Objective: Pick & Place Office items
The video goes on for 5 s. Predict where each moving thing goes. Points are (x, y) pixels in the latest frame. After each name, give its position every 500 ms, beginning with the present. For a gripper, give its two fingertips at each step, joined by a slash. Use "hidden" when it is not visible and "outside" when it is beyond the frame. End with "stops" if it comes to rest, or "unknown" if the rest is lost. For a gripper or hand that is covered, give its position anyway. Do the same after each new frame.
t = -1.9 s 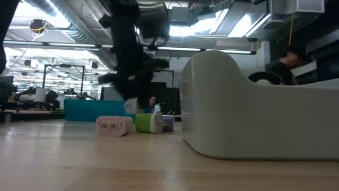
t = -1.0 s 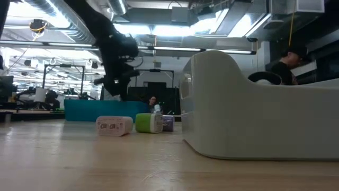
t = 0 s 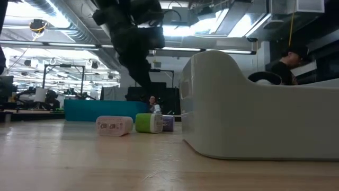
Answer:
small purple box: (167, 123) (167, 123) (167, 123) (169, 108) (148, 99) (131, 92) hidden hidden hidden hidden hidden
green and white box: (149, 123) (149, 123) (141, 123) stops
robot's left gripper: (151, 93)/(150, 87) (157, 104)/(155, 100) (166, 129)/(164, 129) (176, 115)/(179, 113) (140, 87)/(144, 86) (128, 95)/(132, 95) (131, 97)/(137, 96) (136, 97)/(140, 96) (135, 97)/(139, 97) (126, 100)/(127, 98) (129, 71)/(123, 66)
robot's right gripper: outside outside outside outside outside outside/(282, 2) outside/(282, 4) outside outside outside outside/(258, 6)

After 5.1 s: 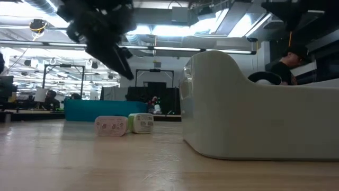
green and white box: (141, 123) (141, 123) (145, 121) (156, 108) (133, 91) hidden hidden hidden hidden hidden hidden
small pink box: (112, 126) (112, 126) (103, 125) (93, 125) (93, 125) (93, 125) (93, 125) (93, 125) (97, 125) (107, 125) (117, 125)
robot's left gripper: (131, 78)/(124, 74) (144, 103)/(131, 102) (149, 125)/(132, 127) (165, 107)/(165, 108) (130, 94)/(133, 94) (125, 97)/(132, 97) (109, 81)/(109, 71) (78, 80)/(66, 70) (94, 115)/(63, 116) (121, 115)/(92, 120) (144, 123)/(117, 129)
robot's right gripper: outside/(261, 5) outside/(267, 1) outside outside outside outside outside stops

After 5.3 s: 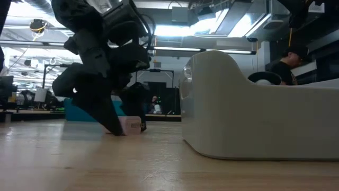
small pink box: (122, 125) (122, 124) (129, 97) (115, 79) (106, 93) hidden hidden hidden hidden hidden hidden
robot's left gripper: (143, 132)/(119, 136) (132, 133)/(119, 133) (145, 98)/(145, 97) (113, 81)/(120, 78) (105, 96)/(113, 95) (107, 102)/(115, 101) (118, 98)/(128, 95) (120, 57)/(123, 44) (120, 41)/(116, 23) (97, 40)/(91, 27) (95, 55)/(87, 44)

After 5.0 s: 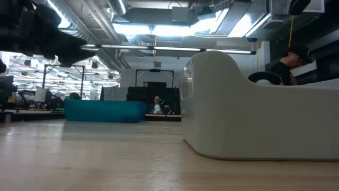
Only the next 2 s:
robot's left gripper: (95, 55)/(87, 44) (96, 73)/(87, 66) stops
robot's right gripper: outside outside outside outside/(261, 2) outside/(279, 13)

